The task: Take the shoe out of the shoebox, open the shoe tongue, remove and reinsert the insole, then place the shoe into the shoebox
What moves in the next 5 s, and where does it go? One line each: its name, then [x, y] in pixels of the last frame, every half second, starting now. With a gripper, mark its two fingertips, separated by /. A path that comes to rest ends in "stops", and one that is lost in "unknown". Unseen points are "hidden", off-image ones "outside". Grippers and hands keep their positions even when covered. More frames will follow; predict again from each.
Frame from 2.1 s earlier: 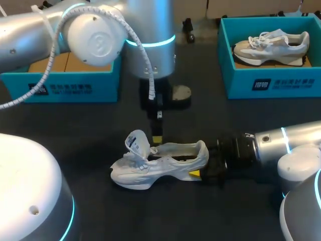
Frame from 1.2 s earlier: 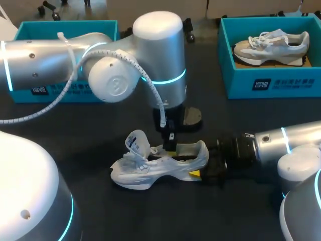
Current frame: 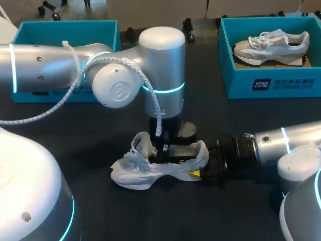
blue insole: [161, 165] [161, 165] [161, 165] [161, 165] [162, 164] [162, 162] [163, 161] stops
robot's left gripper: [164, 168]/[164, 168] [167, 167]/[166, 174] [168, 164]/[167, 172] [170, 164]/[170, 172] [171, 161]/[172, 164] [173, 158]/[173, 159] [169, 154]/[169, 154] [167, 151]/[167, 152] [164, 149]/[164, 150] [165, 147]/[164, 156] [172, 146]/[171, 154]

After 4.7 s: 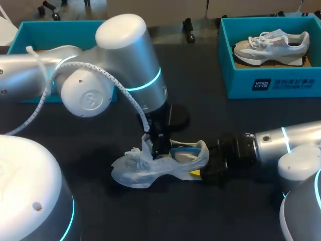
robot's left gripper: [168, 148]/[167, 156] [175, 144]/[174, 153] [176, 146]/[176, 156] [179, 144]/[178, 153] [185, 145]/[184, 154] [187, 149]/[187, 150] [186, 145]/[186, 151] [185, 146]/[184, 154] [187, 145]/[187, 146] [187, 144]/[187, 145] [192, 142]/[192, 143]

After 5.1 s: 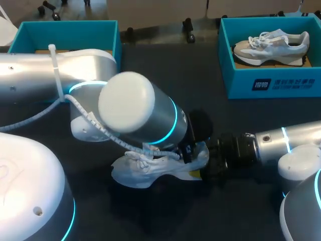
robot's left gripper: [193, 142]/[193, 143] [196, 141]/[199, 154] [189, 138]/[192, 152] [183, 134]/[185, 147] [184, 133]/[185, 146] [186, 133]/[187, 145] [190, 138]/[190, 138] [188, 137]/[188, 140] [185, 139]/[186, 144] [188, 143]/[188, 148] [194, 141]/[194, 141]

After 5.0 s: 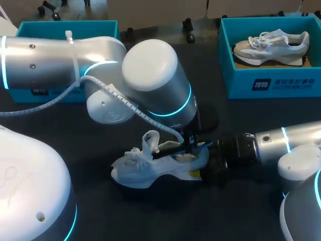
robot's left gripper: [194, 141]/[194, 141] [189, 136]/[190, 144] [182, 137]/[184, 151] [179, 142]/[180, 158] [178, 147]/[181, 165] [179, 148]/[183, 164] [181, 146]/[185, 160] [184, 145]/[188, 158] [183, 144]/[187, 156] [184, 148]/[186, 153] [185, 144]/[189, 157]

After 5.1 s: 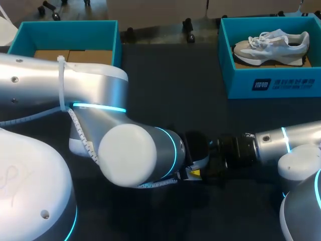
blue insole: [172, 156] [172, 156] [172, 155] [175, 151] [182, 141] [187, 131] [186, 120] [183, 108] [183, 89] [185, 61] [179, 53]
robot's left gripper: [186, 144]/[190, 158] [188, 143]/[191, 156] [189, 146]/[190, 150] [193, 143]/[194, 145] [202, 128]/[203, 129] [209, 118]/[209, 119] [211, 100]/[211, 101] [199, 84]/[199, 85] [203, 67]/[203, 68] [193, 30]/[192, 31] [182, 22]/[182, 23]

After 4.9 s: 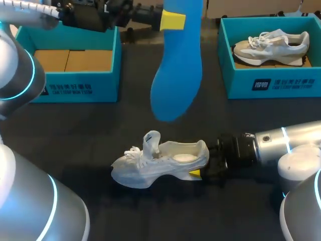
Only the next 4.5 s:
blue insole: [179, 54] [179, 51] [169, 53] [160, 55] stops
robot's left gripper: [183, 22]/[183, 22] [181, 16]/[181, 17] [163, 4]/[163, 5] [157, 10]/[157, 11] [161, 12]/[161, 13] stops
robot's right gripper: [189, 173]/[189, 154] [189, 173]/[189, 154] [189, 173]/[189, 154] [189, 173]/[189, 154] [190, 173]/[189, 154] [195, 175]/[196, 153] [205, 164]/[207, 144] [203, 153]/[206, 131] [195, 153]/[198, 130] [189, 157]/[192, 134]

